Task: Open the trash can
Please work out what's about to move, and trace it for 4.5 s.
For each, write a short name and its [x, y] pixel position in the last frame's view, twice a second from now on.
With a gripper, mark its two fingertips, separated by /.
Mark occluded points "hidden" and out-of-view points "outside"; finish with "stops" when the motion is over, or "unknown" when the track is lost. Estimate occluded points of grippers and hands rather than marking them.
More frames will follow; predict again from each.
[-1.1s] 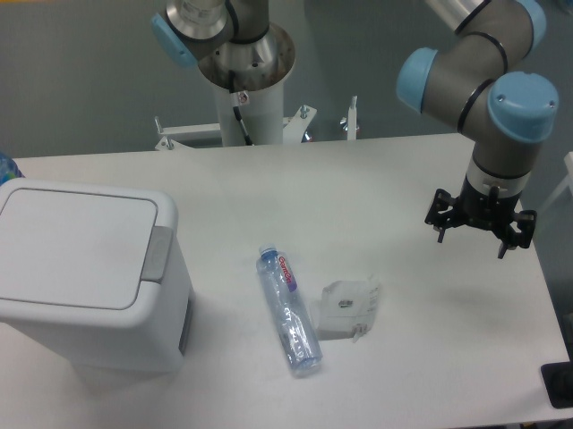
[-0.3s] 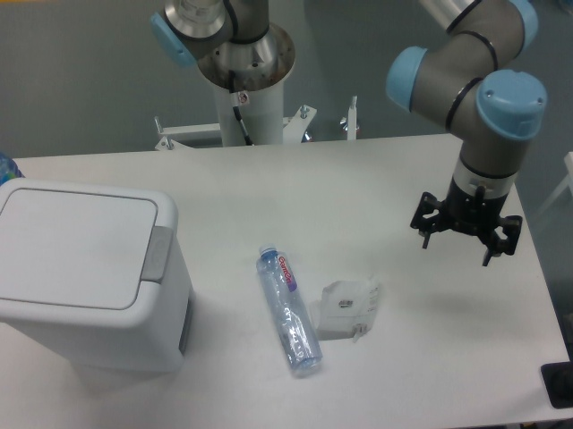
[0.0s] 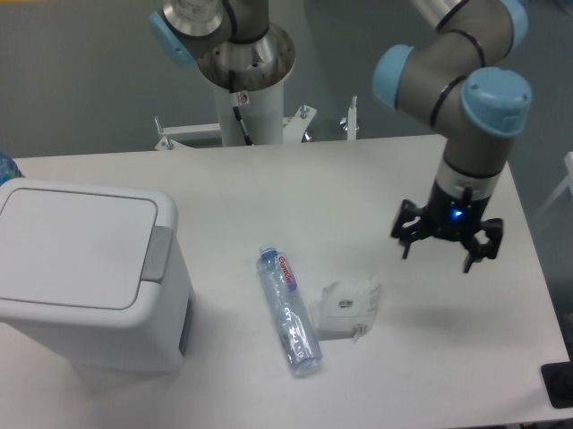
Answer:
white trash can lid: [76, 248] [76, 248] [76, 248] [76, 248] [76, 248] [76, 248] [71, 246] [49, 236] [26, 227] [9, 219]
gripper: [475, 264]/[417, 251] [430, 284]/[371, 276] [355, 282]/[291, 266] [272, 270]/[207, 251] [241, 276]/[178, 255] [238, 278]/[175, 257] [235, 279]/[171, 260] [234, 281]/[170, 262] [240, 282]/[174, 262] [367, 290]/[301, 281]

